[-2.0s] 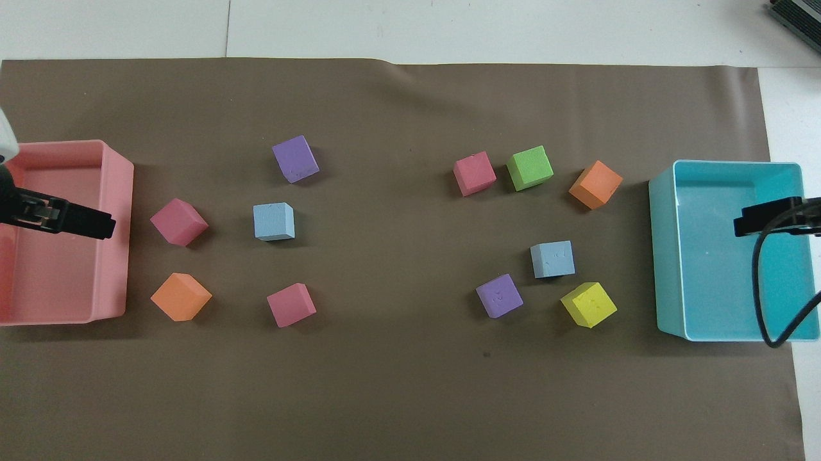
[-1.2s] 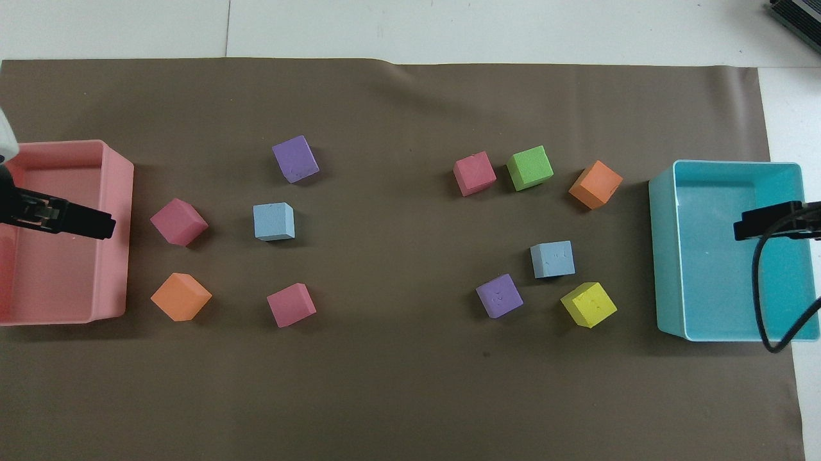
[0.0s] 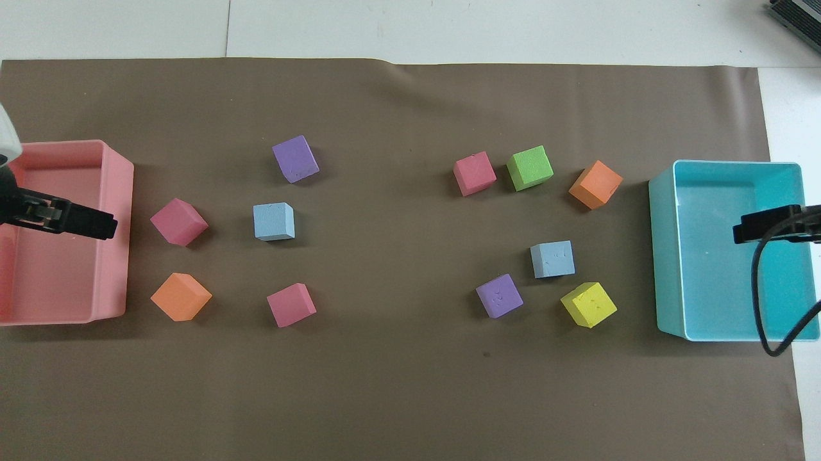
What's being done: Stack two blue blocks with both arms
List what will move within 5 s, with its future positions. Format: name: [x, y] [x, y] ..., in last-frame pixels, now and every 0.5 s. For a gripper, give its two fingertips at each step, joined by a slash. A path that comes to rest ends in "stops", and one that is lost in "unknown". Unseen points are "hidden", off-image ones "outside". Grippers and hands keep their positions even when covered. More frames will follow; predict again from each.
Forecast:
robot's right gripper: [817, 233]/[742, 233] [817, 233]/[742, 233] [817, 233]/[742, 234] [816, 234]/[741, 234] [810, 240]/[737, 241] [753, 239]/[687, 243] [664, 235]/[608, 245] [607, 227]/[558, 237] [587, 237]/[542, 246] [578, 249]/[535, 257] [574, 257]/[532, 265]

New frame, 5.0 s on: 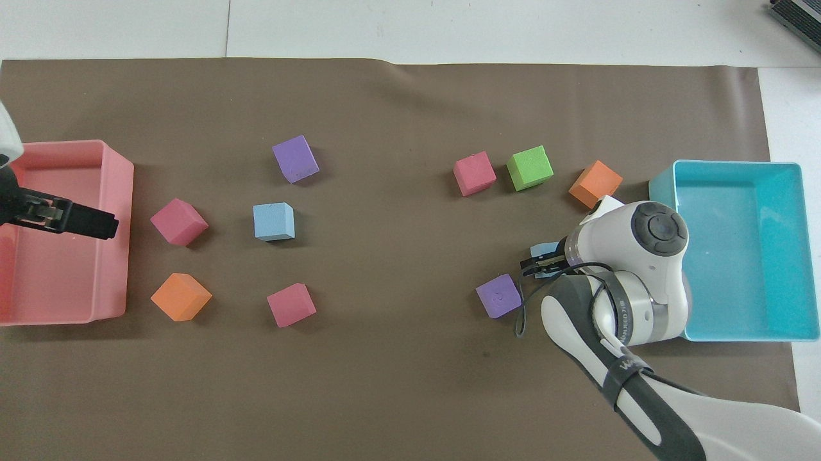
light blue block: [553, 259] [553, 258] [565, 243] [583, 236] [521, 221] [493, 230] hidden hidden hidden hidden hidden
robot's left gripper: [109, 226]/[34, 211] [112, 226]/[37, 211] [114, 227]/[40, 212] [115, 226]/[41, 211] [116, 226]/[41, 211] [116, 222]/[41, 207] [116, 217]/[41, 202] [117, 214]/[42, 199] stops
robot's right gripper: [573, 257]/[532, 266] [564, 257]/[538, 263] [578, 246]/[551, 251] [595, 239]/[566, 243] [533, 225]/[503, 228] [484, 241]/[455, 242] [427, 248]/[400, 248] [418, 254]/[391, 255] [413, 262]/[386, 263] [415, 266]/[389, 268] [417, 269]/[391, 272]

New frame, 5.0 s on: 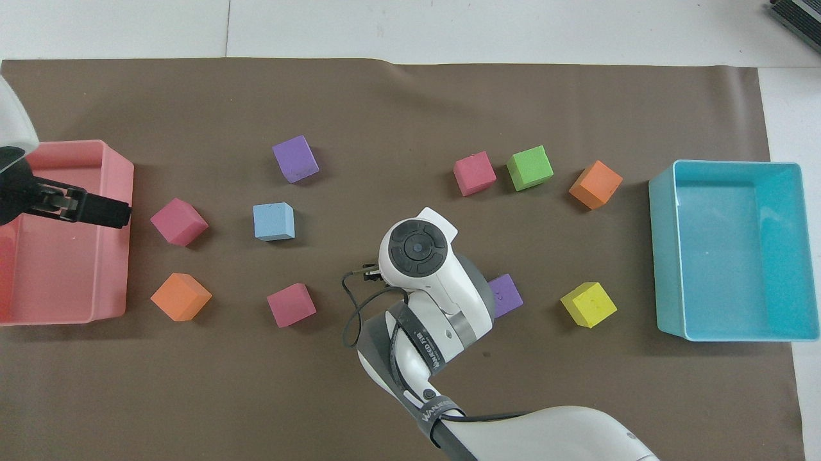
robot's left gripper: [122, 213]/[47, 197] [124, 210]/[50, 195] [128, 199]/[55, 185] [162, 172]/[94, 162] [210, 149]/[149, 142] [252, 158]/[198, 153] [268, 180]/[219, 174] [280, 194]/[233, 188] [292, 206]/[247, 201] [292, 214]/[247, 212] [295, 214]/[251, 212]
robot's right gripper: [416, 269]/[391, 272] [425, 268]/[384, 273] [433, 256]/[387, 261] [468, 239]/[419, 237] [498, 222]/[454, 223] [476, 230]/[458, 232] [456, 241]/[455, 241] [453, 246]/[452, 246] [451, 251]/[451, 251] stops

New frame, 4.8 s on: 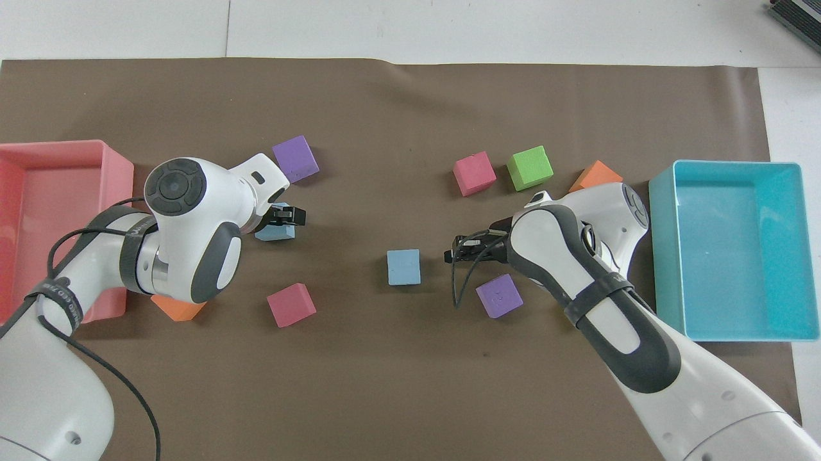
light blue block: [273, 222] [273, 222] [276, 222] [296, 224] hidden hidden hidden hidden hidden hidden hidden
robot's left gripper: [293, 216]/[249, 214] [291, 214]/[259, 213] [290, 212]/[261, 211] [317, 214]/[284, 212] [390, 235]/[357, 235] [421, 239]/[389, 240] [424, 242]/[393, 243] [425, 250]/[395, 251] [426, 251]/[396, 253] stops

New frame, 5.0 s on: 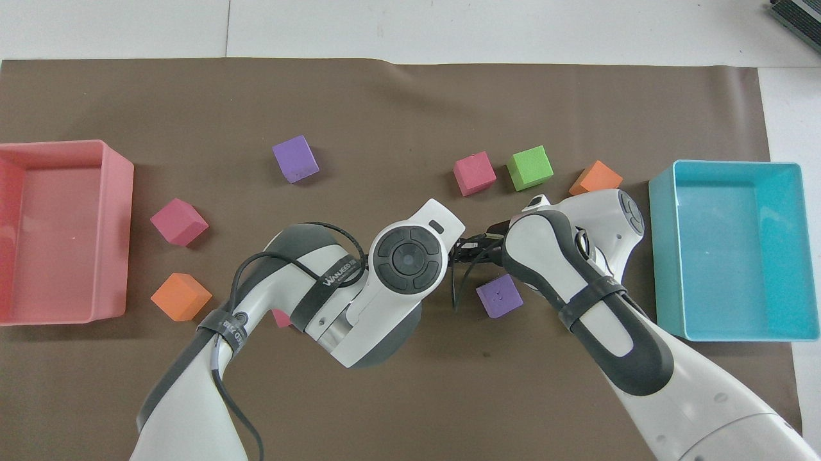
robot's left gripper: [421, 255]/[392, 257] [419, 255]/[389, 258] [418, 255]/[389, 257] [419, 254]/[387, 257] [422, 254]/[384, 257] [425, 246]/[375, 251] [393, 234]/[337, 237] [277, 203]/[216, 197] [152, 194]/[85, 180] [107, 201]/[32, 187] [111, 219]/[36, 203]
robot's right gripper: [448, 257]/[448, 257] [448, 257]/[448, 257] [448, 257]/[448, 257] [448, 257]/[448, 257] [448, 258]/[447, 258] [448, 257]/[448, 257] [455, 253]/[442, 251] [480, 244]/[448, 241] [524, 227]/[486, 228] [586, 210]/[542, 217] [649, 201]/[598, 209]

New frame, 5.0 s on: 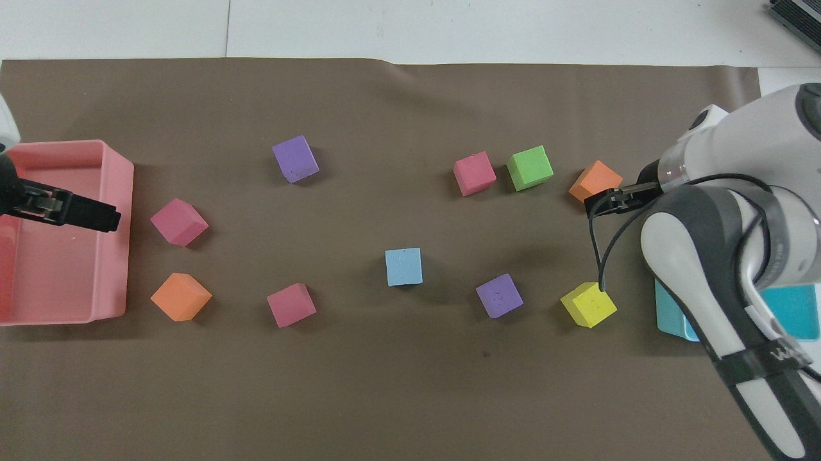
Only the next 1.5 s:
robot's right gripper: [644, 202]/[594, 210] [725, 204]/[668, 206] [791, 222]/[725, 224] outside/[756, 229]

